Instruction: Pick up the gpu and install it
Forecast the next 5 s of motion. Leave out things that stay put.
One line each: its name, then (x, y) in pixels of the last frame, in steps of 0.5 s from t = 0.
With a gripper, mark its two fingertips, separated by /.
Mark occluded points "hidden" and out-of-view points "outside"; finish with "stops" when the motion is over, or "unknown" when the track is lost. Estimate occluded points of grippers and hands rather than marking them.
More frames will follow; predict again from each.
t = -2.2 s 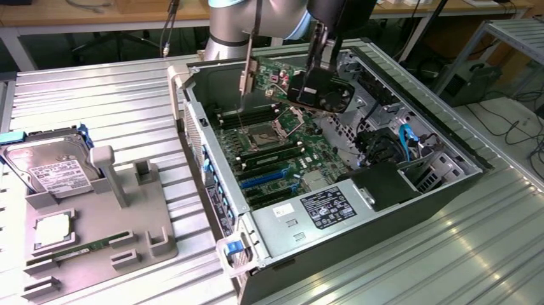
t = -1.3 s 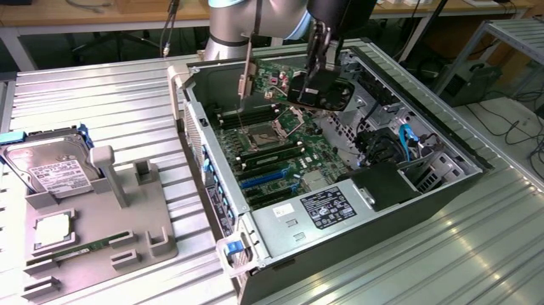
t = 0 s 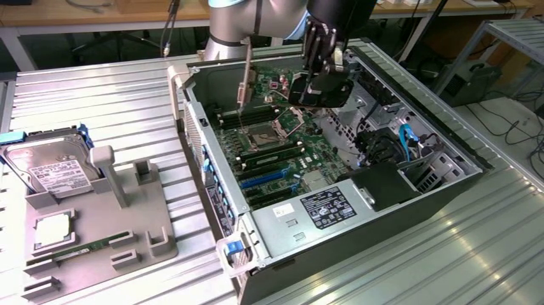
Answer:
green graphics card with black fan: (298, 88) (299, 100) (300, 108) (299, 112) (299, 113) (298, 114) (298, 116) (298, 117) stops
gripper: (305, 94)/(308, 101) (305, 97)/(310, 104) (303, 110)/(308, 117) (302, 113)/(307, 120) (302, 114)/(307, 121) (301, 115)/(307, 122) (301, 116)/(306, 123) (301, 117)/(306, 124) stops

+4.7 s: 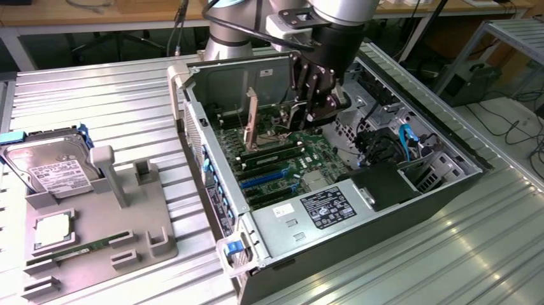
green graphics card with black fan: (297, 119) (296, 121) (296, 122) (296, 123) (296, 124) (295, 124) (295, 125) (294, 126) (294, 127) (293, 129) (292, 132)
gripper: (300, 119)/(305, 126) (299, 121)/(304, 129) (299, 122)/(304, 130) (299, 123)/(304, 131) (298, 124)/(303, 132) (298, 125)/(303, 132) (298, 126)/(303, 133) (297, 127)/(302, 134) (297, 128)/(302, 135) stops

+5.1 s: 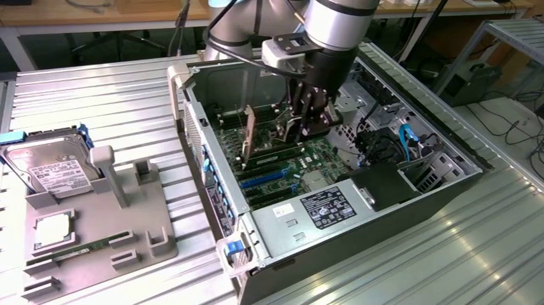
green graphics card with black fan: (292, 132) (289, 136) (286, 139) (282, 143) (278, 146) (276, 149) (273, 153) (271, 157) (270, 159) stops
gripper: (296, 132)/(301, 140) (293, 137)/(298, 144) (290, 140)/(294, 147) (287, 143)/(291, 150) (284, 148)/(289, 155) (282, 151)/(287, 158) (281, 155)/(285, 162) (278, 158)/(282, 165) stops

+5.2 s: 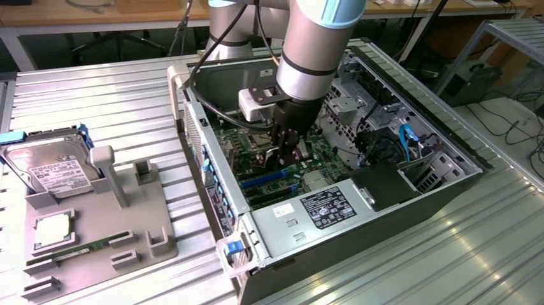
green graphics card with black fan: (269, 161) (268, 162) (267, 164) (267, 166) (266, 168) (265, 169) stops
gripper: (276, 159)/(280, 166) (275, 160)/(279, 167) (275, 162)/(279, 169) (273, 164)/(277, 171) (272, 164)/(276, 172) (270, 166)/(274, 173) (268, 168)/(272, 175) stops

